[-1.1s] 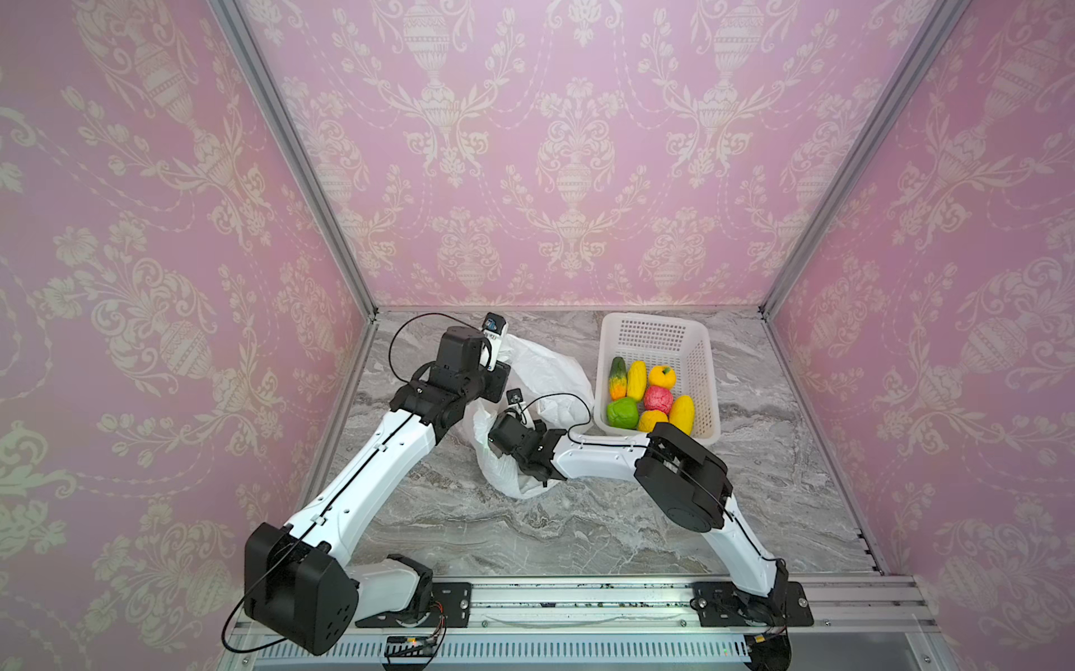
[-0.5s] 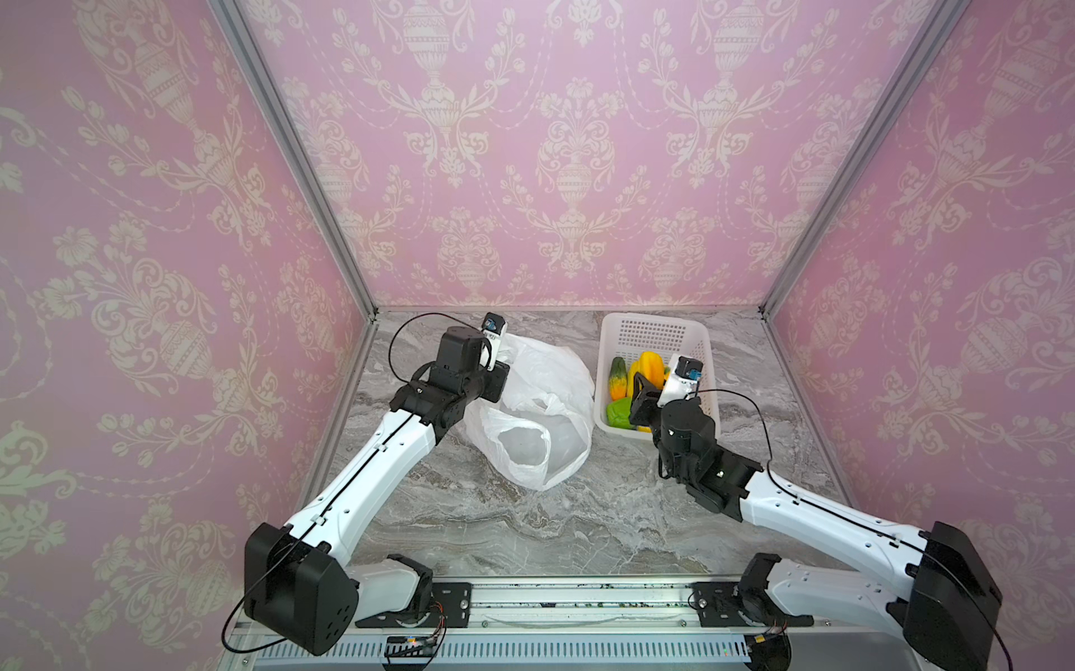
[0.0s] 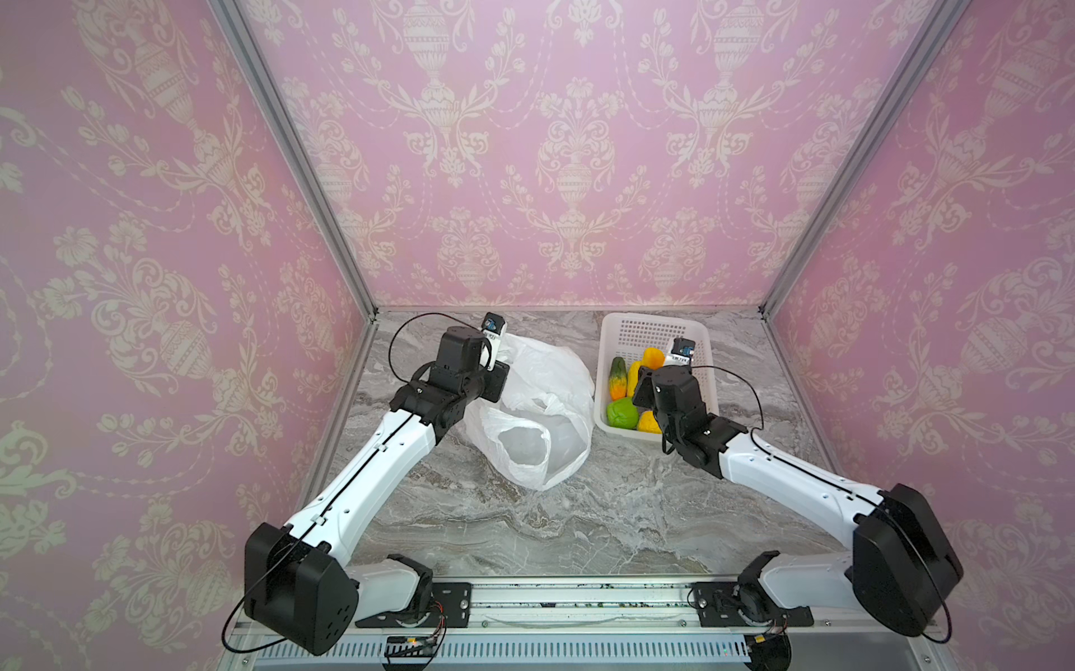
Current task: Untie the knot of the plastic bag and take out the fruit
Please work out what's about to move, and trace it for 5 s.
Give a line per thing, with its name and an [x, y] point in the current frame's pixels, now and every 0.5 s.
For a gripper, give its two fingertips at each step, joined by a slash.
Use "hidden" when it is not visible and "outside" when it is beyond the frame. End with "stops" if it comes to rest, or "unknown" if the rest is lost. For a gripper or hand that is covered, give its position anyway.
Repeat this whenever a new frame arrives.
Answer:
white plastic bag: [529, 411] [529, 411] [529, 411] [527, 409] [511, 394] [501, 356] [511, 354] [526, 360] stops
orange oblong fruit: [652, 366] [640, 372] [638, 388] stops
robot's left gripper: [496, 364]/[497, 364] [495, 363]/[496, 364] [495, 363]/[496, 364] [494, 363]/[495, 364] [484, 333]/[486, 333] [501, 299]/[502, 299] [510, 302]/[511, 302] [515, 311]/[533, 321] [489, 293]/[537, 311] [389, 367]/[442, 352] [376, 433]/[422, 414]
robot's right gripper: [527, 422]/[543, 417] [619, 381]/[636, 382] [632, 370]/[647, 374] [624, 378]/[647, 384] [631, 377]/[649, 382] [630, 372]/[658, 379] [629, 370]/[653, 376] [646, 368]/[680, 378] [662, 368]/[700, 379] [697, 378]/[735, 395] [766, 400]/[806, 430]

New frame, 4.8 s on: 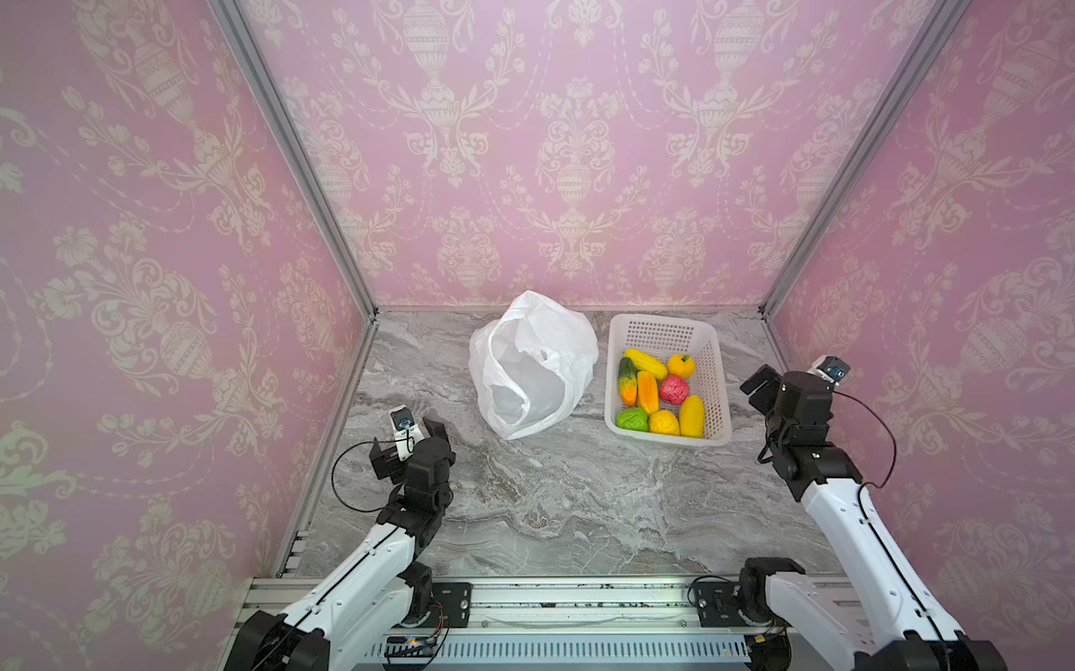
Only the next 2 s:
white plastic bag: [532, 364] [528, 363] [520, 362] [511, 361] [511, 361]
white plastic basket: [667, 379] [651, 376] [636, 373] stops
orange oblong fruit: [648, 391] [636, 387] [621, 382] [611, 379] [611, 379]
green and orange papaya: [628, 381] [618, 376] [606, 370] [598, 366] [598, 366]
long yellow fruit: [647, 364] [639, 360] [631, 356] stops
green round fruit: [632, 419] [614, 412] [595, 404] [583, 399] [583, 399]
yellow lemon: [663, 423] [646, 420] [626, 415] [613, 411] [613, 411]
yellow mango: [692, 418] [675, 417] [656, 415] [643, 413] [643, 413]
red round fruit: [674, 389] [661, 387] [647, 384] [637, 382] [637, 382]
yellow apple: [680, 366] [673, 366] [664, 366] stops
robot's left gripper: [378, 439]/[423, 419] [388, 422]/[430, 410] [394, 409]/[436, 400] [402, 406]/[444, 399] [406, 404]/[448, 399]
robot's right gripper: [762, 369]/[803, 399] [733, 408]/[772, 429] [685, 394]/[723, 397] stops

